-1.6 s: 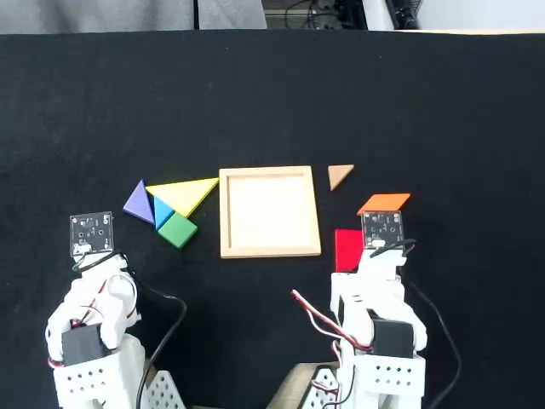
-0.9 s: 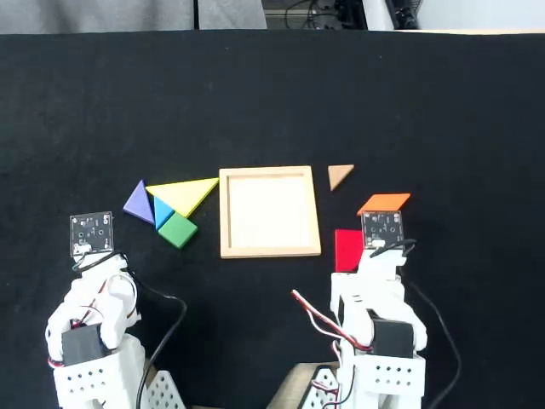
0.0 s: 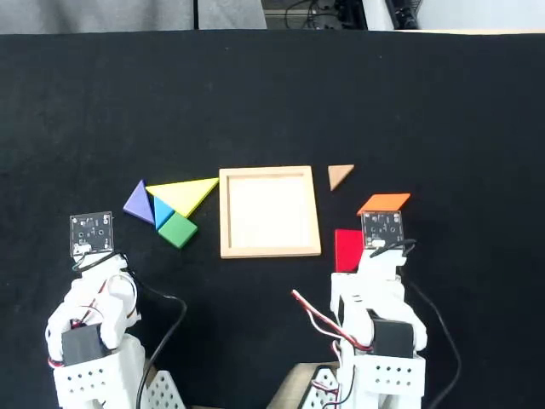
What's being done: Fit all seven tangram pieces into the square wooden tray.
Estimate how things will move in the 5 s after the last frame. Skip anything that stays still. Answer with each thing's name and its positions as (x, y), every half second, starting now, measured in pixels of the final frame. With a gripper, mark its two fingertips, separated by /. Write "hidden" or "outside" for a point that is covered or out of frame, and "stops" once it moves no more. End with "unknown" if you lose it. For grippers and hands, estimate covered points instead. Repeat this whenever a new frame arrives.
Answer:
left gripper: (111, 266)/(106, 266) (123, 266)/(118, 266) (125, 265)/(120, 265) (108, 206)/(103, 207) (100, 181)/(95, 183) (127, 197)/(122, 197) (140, 211)/(135, 211) (145, 220)/(140, 220) (147, 224)/(142, 223) stops
right gripper: (368, 266)/(373, 266) (368, 266)/(373, 266) (368, 266)/(373, 266) (352, 207)/(358, 206) (320, 178)/(326, 177) (326, 182)/(344, 179) (328, 184)/(347, 180) (325, 175)/(342, 171) (342, 185)/(357, 182) (370, 213)/(385, 210) (386, 239)/(400, 239)

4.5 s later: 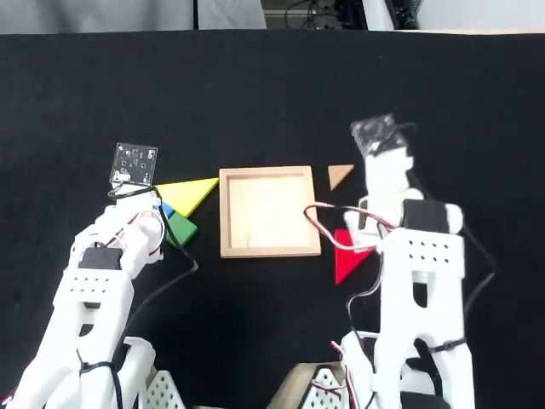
large red triangle: (352, 248) (352, 248) (352, 248) (339, 231) (329, 218) (329, 218) (331, 220) (335, 223) stops
right gripper: (370, 213)/(385, 210) (386, 239)/(400, 239) (375, 252)/(388, 250) (363, 235)/(376, 231) (353, 219)/(366, 215) (393, 210)/(406, 208) (412, 224)/(425, 223) (430, 243)/(444, 242) (419, 231)/(432, 227) (381, 223)/(394, 216) (367, 205)/(380, 199)

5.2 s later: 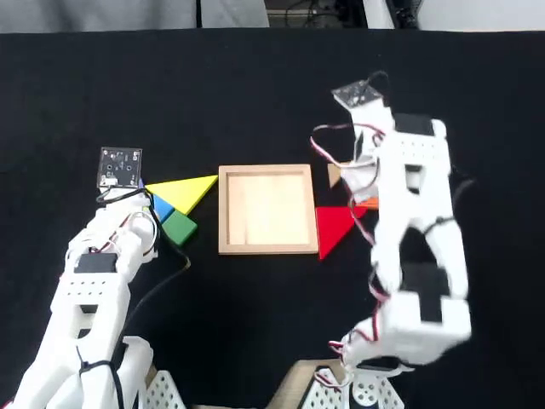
large red triangle: (336, 224) (341, 225) (350, 231) (352, 243) (353, 250) (353, 250) (353, 250) (352, 249) (351, 245) stops
right gripper: (364, 197)/(377, 191) (354, 210)/(367, 205) (365, 218)/(377, 212) (367, 231)/(378, 223) (365, 239)/(374, 229) (357, 242)/(362, 228) (354, 247)/(354, 225) (362, 258)/(353, 224) (360, 256)/(347, 225) stops

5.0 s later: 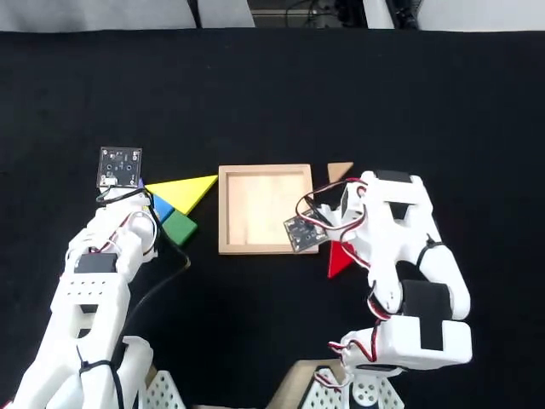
large red triangle: (349, 245) (348, 244) (347, 244) (348, 244) (348, 243) (348, 242) (336, 235) (317, 224) (273, 218) (252, 215) (248, 222)
right gripper: (357, 255)/(345, 225) (354, 256)/(342, 226) (353, 256)/(342, 226) (353, 255)/(343, 226) (354, 254)/(343, 225) (354, 253)/(344, 224) (341, 247)/(335, 218) (320, 236)/(318, 207) (277, 231)/(276, 200) (258, 225)/(258, 195) (264, 233)/(268, 193)

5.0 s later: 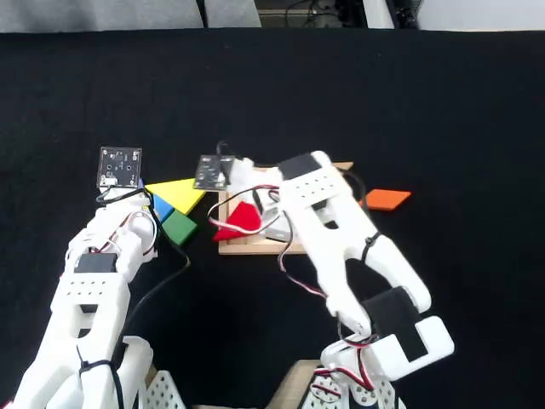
large red triangle: (248, 222) (250, 222) (251, 224) (253, 226) (255, 228) (261, 228) (267, 229) (270, 230) stops
right gripper: (264, 233)/(268, 193) (255, 207)/(274, 176) (249, 211)/(268, 182) (242, 216)/(262, 188) (240, 218)/(260, 192) (252, 212)/(272, 187) (264, 207)/(284, 182) (276, 206)/(297, 184) (275, 201)/(296, 179) (289, 212)/(311, 189) (316, 233)/(342, 221)

